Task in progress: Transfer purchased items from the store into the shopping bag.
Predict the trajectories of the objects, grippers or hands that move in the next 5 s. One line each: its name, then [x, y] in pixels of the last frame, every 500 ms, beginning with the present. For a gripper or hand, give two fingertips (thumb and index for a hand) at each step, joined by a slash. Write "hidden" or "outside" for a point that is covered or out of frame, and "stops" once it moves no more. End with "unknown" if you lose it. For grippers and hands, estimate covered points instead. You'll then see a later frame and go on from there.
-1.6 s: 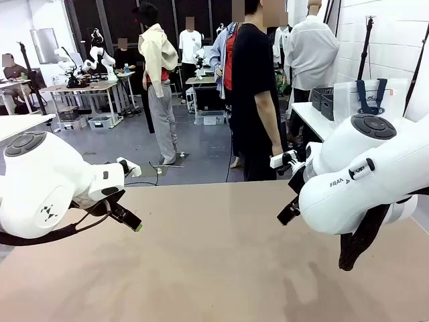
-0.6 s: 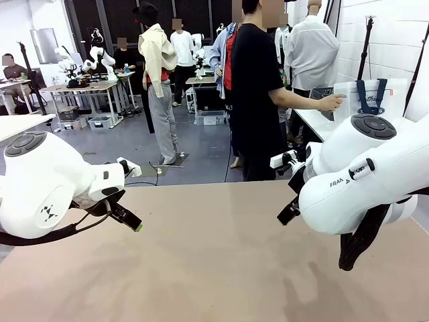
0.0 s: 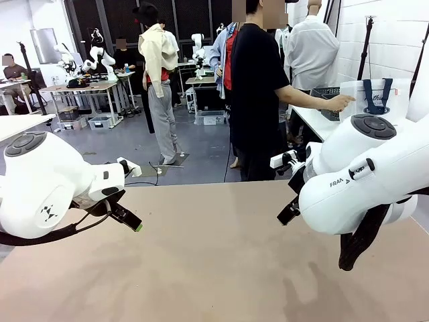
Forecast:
translucent shopping bag with navy handles: [375, 106] [355, 105] [334, 105] [305, 111] [239, 145] [209, 181] [202, 200] [201, 205] stops
hand on the left: [348, 97]/[355, 99] [322, 97]/[329, 98] [295, 96]/[302, 97] [266, 99]/[271, 100] [226, 115]/[224, 123] [206, 138]/[202, 146] [201, 153]/[197, 161] [198, 151]/[189, 152] [236, 138]/[229, 141] [278, 130]/[276, 136] [292, 123]/[292, 129]
hand on the right: outside outside outside [283, 151]/[287, 157] [293, 162]/[297, 169] [293, 164]/[297, 172] [291, 164]/[295, 171] [289, 165]/[292, 173] [284, 164]/[288, 171] outside outside
robot's left gripper: [139, 229]/[118, 217] [139, 229]/[118, 217] [139, 229]/[118, 217] [139, 229]/[118, 217] [139, 229]/[118, 217] [139, 229]/[118, 217] [139, 229]/[118, 216] [141, 215]/[120, 199] [146, 209]/[126, 190] [143, 207]/[123, 190] [148, 214]/[129, 196]
robot's right gripper: [303, 207]/[281, 223] [303, 207]/[281, 223] [303, 207]/[281, 223] [303, 207]/[281, 223] [303, 207]/[281, 223] [303, 207]/[281, 223] [303, 207]/[281, 223] [300, 195]/[280, 213] [301, 189]/[281, 208] [301, 189]/[281, 209] [294, 188]/[274, 206]

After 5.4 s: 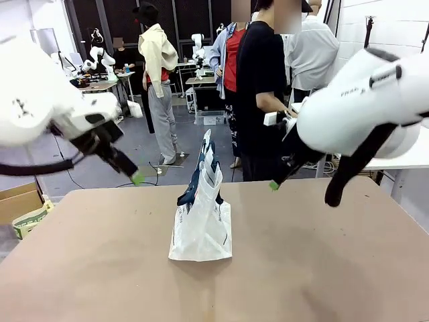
dark grey plastic basket: hidden [350, 106] [350, 106] [350, 106] [350, 106] [348, 105] [345, 104] [333, 114] [322, 124] [314, 137] [323, 160]
yellow utility knife: hidden hidden hidden hidden hidden hidden hidden hidden hidden [308, 148] [314, 171]
yellow and black screwdriver: hidden hidden hidden hidden hidden hidden hidden hidden hidden [312, 134] [319, 157]
hand on the left: [297, 115]/[296, 122] [288, 137]/[285, 146] [292, 127]/[290, 135] [314, 120]/[316, 127] [326, 116]/[328, 123] [338, 108]/[341, 116] [340, 102]/[346, 110] [314, 109]/[321, 118] [289, 115]/[295, 125] [271, 124]/[276, 135] [281, 139]/[282, 153]
hand on the right: outside outside outside [314, 101]/[318, 107] outside outside [337, 92]/[343, 90] outside outside outside outside
robot's left gripper: [142, 188]/[125, 176] [160, 145]/[142, 135] [175, 141]/[157, 131] [188, 136]/[166, 133] [202, 146]/[179, 146] [207, 148]/[184, 149] [208, 152]/[185, 154] [210, 155]/[187, 156] [206, 163]/[184, 164] [205, 163]/[184, 165] [200, 166]/[189, 166]
robot's right gripper: [291, 175]/[271, 189] [275, 146]/[255, 151] [263, 137]/[243, 140] [253, 146]/[230, 146] [244, 154]/[219, 151] [236, 154]/[212, 150] [232, 161]/[207, 158] [234, 170]/[210, 167] [236, 172]/[212, 169] [236, 172]/[213, 170] [230, 175]/[217, 174]

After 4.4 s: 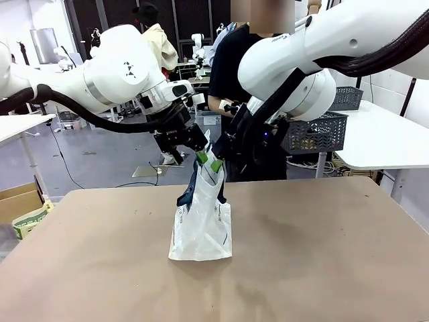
translucent shopping bag with navy handles: [202, 205] [202, 202] [203, 200] [203, 197] [203, 194] [203, 191] [202, 191] [201, 193] stops
dark grey plastic basket: [312, 132] [321, 155] [330, 178] [333, 191] [333, 198] [332, 204] stops
red-capped marker: hidden hidden [349, 216] [347, 220] [345, 226] [343, 233] [341, 235] [340, 235] [338, 233] [335, 230] [304, 199]
slim dark pen: hidden hidden [307, 183] [307, 188] [306, 195] [306, 202] [306, 205] [306, 204] [297, 175] [283, 145] [260, 128]
yellow utility knife: [306, 144] [313, 166] [319, 189] [321, 203] [321, 210] [321, 217] [319, 219] [316, 217] [312, 214] stops
yellow and black screwdriver: [311, 129] [318, 152] [325, 175] [328, 187] [329, 193] [329, 200] hidden hidden hidden hidden hidden
black-handled scissors: hidden hidden [319, 185] [319, 189] [319, 194] [320, 200] stops
hand on the left: [269, 121]/[275, 131] [279, 136]/[281, 149] [289, 150]/[287, 167] [298, 164]/[294, 180] [307, 176]/[301, 190] [316, 189]/[308, 199] [318, 194]/[310, 203] [315, 195]/[308, 202] [306, 172]/[299, 177] [292, 146]/[287, 150] [268, 127]/[264, 133]
hand on the right: outside outside [303, 146]/[309, 158] [308, 154]/[316, 166] [315, 168]/[328, 178] [323, 182]/[339, 190] [327, 196]/[344, 202] [327, 210]/[343, 215] [323, 214]/[336, 225] [320, 213]/[331, 227] [293, 188]/[301, 202]
robot's left gripper: [205, 163]/[183, 164] [201, 166]/[188, 166] [194, 166]/[193, 166] [177, 165]/[177, 165] [152, 168]/[152, 168] [148, 169]/[147, 169] [150, 165]/[150, 165] [152, 168]/[151, 168] [151, 176]/[150, 176] stops
robot's right gripper: [237, 172]/[213, 170] [231, 174]/[216, 173] [224, 176]/[222, 176] [232, 173]/[232, 173] [246, 172]/[245, 172] [247, 169]/[246, 169] [250, 168]/[249, 168] [247, 168]/[247, 168] [242, 168]/[241, 168] stops

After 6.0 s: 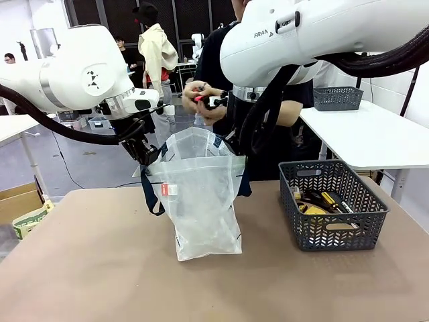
red-capped marker: [206, 99] [203, 150] [199, 199] [194, 248] stops
slim dark pen: [200, 93] [198, 147] [198, 199] [203, 240] stops
yellow utility knife: [313, 211] [313, 211] [313, 211] [313, 211] [314, 214] [314, 211] [316, 193] [319, 175] [329, 150] hidden [197, 148]
small yellowish tape roll: [296, 193] [296, 193] [296, 193] [296, 193] [296, 198] hidden hidden [294, 188] [295, 190] hidden [176, 146]
hand on the left: [204, 87]/[199, 96] [203, 142]/[197, 151] [204, 185]/[196, 194] [207, 178]/[199, 189] [252, 96]/[252, 104] [290, 145]/[281, 152] [300, 152]/[290, 167] [311, 158]/[299, 182] [308, 175]/[298, 189] [249, 135]/[241, 144] [195, 120]/[187, 128]
hand on the right: [203, 103]/[204, 117] [260, 107]/[267, 118] [305, 124]/[317, 132] [304, 187]/[319, 203] [302, 204]/[314, 213] [304, 206]/[319, 212] [308, 188]/[320, 194] [311, 169]/[321, 176] [324, 146]/[328, 155] [278, 115]/[274, 125] [212, 125]/[215, 135]

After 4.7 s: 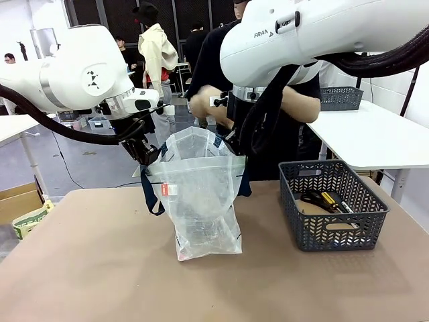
yellow utility knife: hidden [197, 148] [205, 194] [210, 221] stops
small yellowish tape roll: hidden [176, 146] [188, 199] [194, 231] stops
yellow and black screwdriver: [332, 203] [332, 203] [332, 203] [332, 203] [332, 200] [334, 178] [330, 124] hidden [207, 121] [199, 141] [202, 216]
black-handled scissors: [320, 202] [320, 202] [320, 202] [322, 203] [326, 202] [330, 179] [328, 125] hidden [209, 117] [195, 130] [197, 217]
brown spiral notebook: [326, 219] [326, 219] [326, 219] [326, 219] [327, 217] [326, 197] [287, 127] [207, 99] [186, 95] [174, 69] [184, 89]
hand on the left: [212, 103]/[203, 113] [183, 131]/[176, 139] [206, 101]/[200, 109] [252, 124]/[245, 131] [314, 203]/[307, 212] [293, 181]/[286, 190] [210, 103]/[201, 111] [185, 112]/[177, 118] [183, 78]/[173, 78] [178, 60]/[167, 51] [185, 72]/[175, 67]
hand on the right: [243, 100]/[237, 110] [192, 142]/[201, 152] [231, 120]/[232, 130] [277, 138]/[279, 148] [320, 198]/[336, 206] [318, 176]/[332, 181] [296, 114]/[305, 122] [227, 95]/[225, 111] [208, 106]/[212, 125] [190, 137]/[203, 146] [208, 124]/[208, 139]

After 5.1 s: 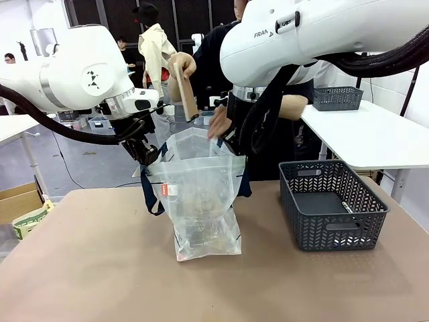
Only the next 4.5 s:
brown spiral notebook: [186, 93] [198, 161] [204, 209] [206, 228] stops
white marker with black cap: [349, 209] [349, 209] [349, 209] [337, 188] [330, 166] [317, 153] [269, 128] [202, 93] hidden hidden
white marker with blue cap: [346, 241] [346, 241] [346, 241] [346, 241] [343, 231] [322, 186] [271, 129] [204, 91] hidden hidden
hand on the left: [186, 74]/[176, 70] [190, 131]/[182, 135] [213, 102]/[205, 111] [293, 161]/[286, 168] [340, 208]/[335, 215] [320, 174]/[319, 184] [269, 123]/[269, 134] [209, 93]/[203, 104] [213, 117]/[208, 127] [217, 142]/[212, 150]
hand on the right: [211, 121]/[209, 138] [315, 168]/[337, 180] [330, 198]/[345, 202] [329, 186]/[340, 190] [326, 162]/[335, 166] [314, 149]/[324, 152] [301, 138]/[309, 142] [301, 133]/[305, 137] [308, 139]/[313, 144] [316, 146]/[321, 150]

